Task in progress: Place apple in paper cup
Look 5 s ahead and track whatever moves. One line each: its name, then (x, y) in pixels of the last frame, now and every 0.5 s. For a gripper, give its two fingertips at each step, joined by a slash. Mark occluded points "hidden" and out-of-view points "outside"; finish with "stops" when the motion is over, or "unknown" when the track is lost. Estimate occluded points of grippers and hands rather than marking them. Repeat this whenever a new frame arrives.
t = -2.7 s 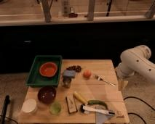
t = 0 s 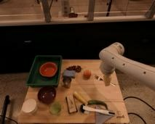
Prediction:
robot's right gripper: (106, 86)/(100, 71) (104, 85)/(97, 70) (101, 83)/(94, 69) (100, 82)/(92, 68) (98, 81)/(90, 68) (97, 80)/(89, 67) (97, 79)/(88, 67) (96, 78)/(86, 66) (96, 77)/(85, 67) (95, 77)/(84, 67) (92, 78)/(83, 67)

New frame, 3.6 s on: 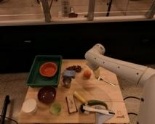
red apple: (87, 74) (87, 74) (87, 74) (87, 74) (86, 75) (87, 74) (86, 73) (84, 74) (82, 76) (79, 77) (76, 79)
robot's right gripper: (96, 78)/(86, 67) (96, 77)/(85, 67) (95, 77)/(84, 67) (92, 78)/(83, 67) (91, 79)/(83, 68) (90, 79)/(86, 73) (87, 74)/(87, 74) (84, 73)/(84, 72) (83, 72)/(82, 71) (79, 74)/(78, 73) (75, 76)/(74, 75)

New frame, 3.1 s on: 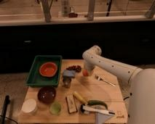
red apple: (86, 73) (84, 74) (81, 76) (78, 78) (76, 79) (73, 81) (71, 83) (68, 84) (65, 86) (63, 88) (60, 90)
robot's right gripper: (87, 74)/(86, 73) (84, 72)/(84, 72) (82, 72)/(82, 71) (78, 74)/(78, 73) (73, 76)/(73, 76) (69, 80)/(68, 79) (67, 82)/(67, 81) (66, 83)/(66, 83) (64, 84)/(63, 84) (61, 86)/(61, 86) (59, 89)/(58, 89)

